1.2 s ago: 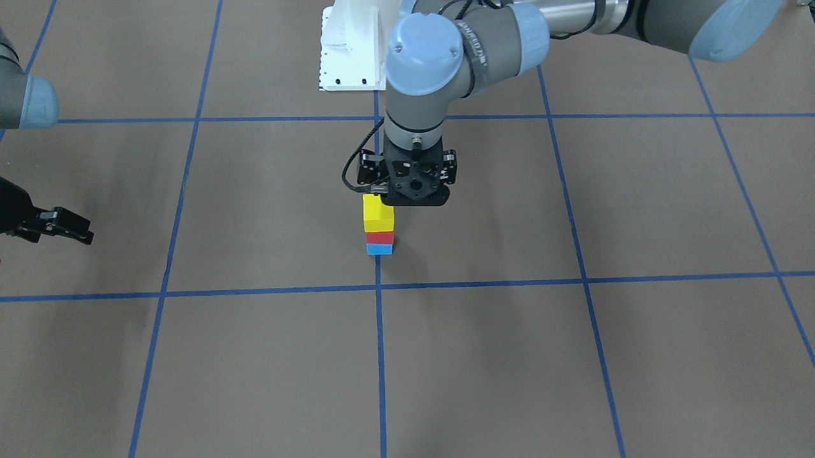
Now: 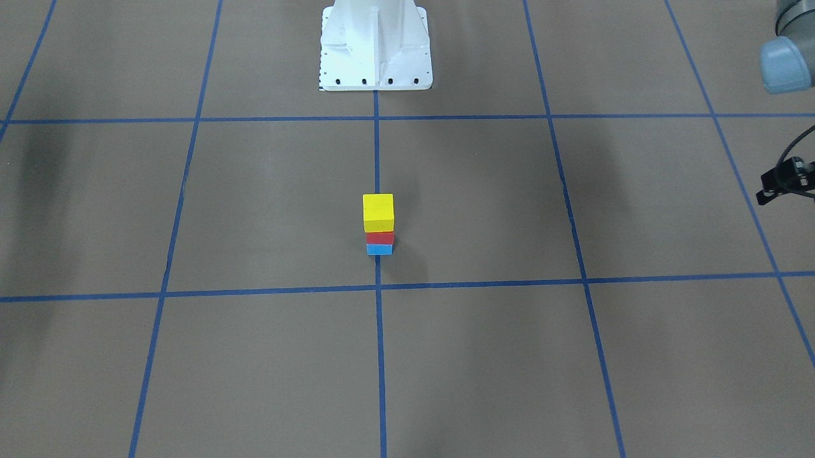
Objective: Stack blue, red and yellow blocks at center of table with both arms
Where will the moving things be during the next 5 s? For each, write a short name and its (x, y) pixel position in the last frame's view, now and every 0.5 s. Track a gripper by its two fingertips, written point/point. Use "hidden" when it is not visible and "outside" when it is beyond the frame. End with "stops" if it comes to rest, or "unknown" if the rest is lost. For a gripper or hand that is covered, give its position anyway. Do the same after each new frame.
robot's left gripper: outside/(779, 197) outside outside outside outside outside outside outside outside stops

